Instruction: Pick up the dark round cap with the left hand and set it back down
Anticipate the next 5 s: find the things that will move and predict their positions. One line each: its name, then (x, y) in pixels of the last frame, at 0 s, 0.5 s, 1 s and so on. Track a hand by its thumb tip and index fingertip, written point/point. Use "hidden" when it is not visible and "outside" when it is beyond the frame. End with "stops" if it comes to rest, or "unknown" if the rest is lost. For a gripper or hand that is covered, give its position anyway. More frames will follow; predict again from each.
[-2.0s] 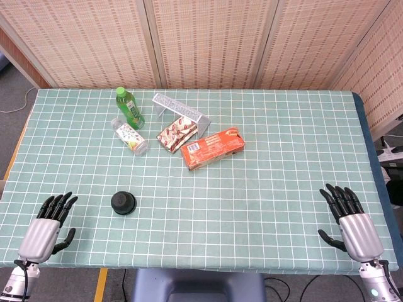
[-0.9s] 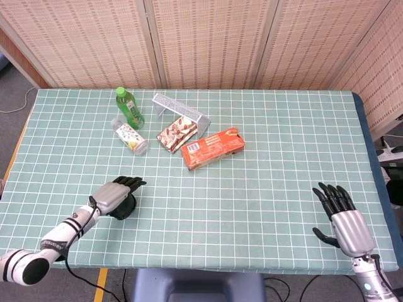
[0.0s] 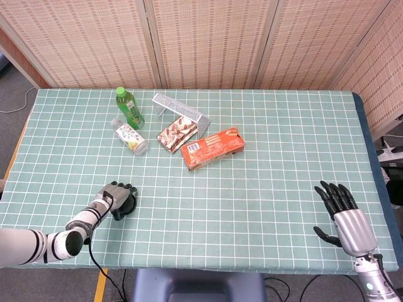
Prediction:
dark round cap: (122, 202) (122, 202) (120, 203) (120, 204) (133, 187) (123, 163) (118, 172) (107, 175) (116, 180) (137, 176) (113, 187)
black round base dish: (125, 203) (124, 203) (122, 204) (122, 205) (137, 189) (128, 163) (122, 173) (109, 176) (120, 181) (142, 176) (117, 189)
left robot hand: (119, 219)/(136, 191) (117, 218)/(133, 193) (115, 218)/(130, 192) (113, 220)/(130, 193) (133, 201)/(141, 176) (125, 176)/(129, 150) (120, 185)/(126, 159) (103, 191)/(117, 164) (115, 195)/(126, 168) (140, 189)/(146, 162) (111, 200)/(122, 176)

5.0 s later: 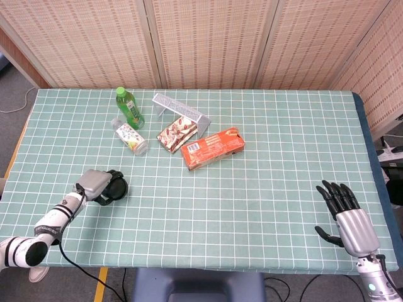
dark round cap: (113, 187) (108, 194) (110, 195) (110, 195) (109, 195) (109, 195) (109, 195) (109, 194) (109, 194) (110, 194) (106, 188)
black round base dish: (117, 189) (110, 196) (113, 196) stops
left robot hand: (111, 200)/(122, 176) (102, 210)/(117, 183) (105, 211)/(123, 180) (104, 211)/(122, 179) (103, 211)/(122, 179) (103, 212)/(121, 179) (105, 211)/(123, 178) (102, 209)/(120, 175) (99, 209)/(115, 180) (99, 209)/(114, 181) (97, 201)/(108, 174)

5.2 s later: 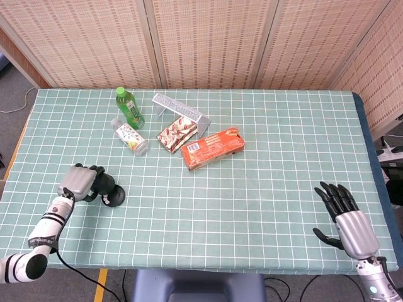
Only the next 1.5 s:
dark round cap: (103, 184) (89, 182) stops
left robot hand: (95, 195)/(103, 170) (81, 194)/(89, 166) (86, 195)/(94, 166) (91, 198)/(98, 167)

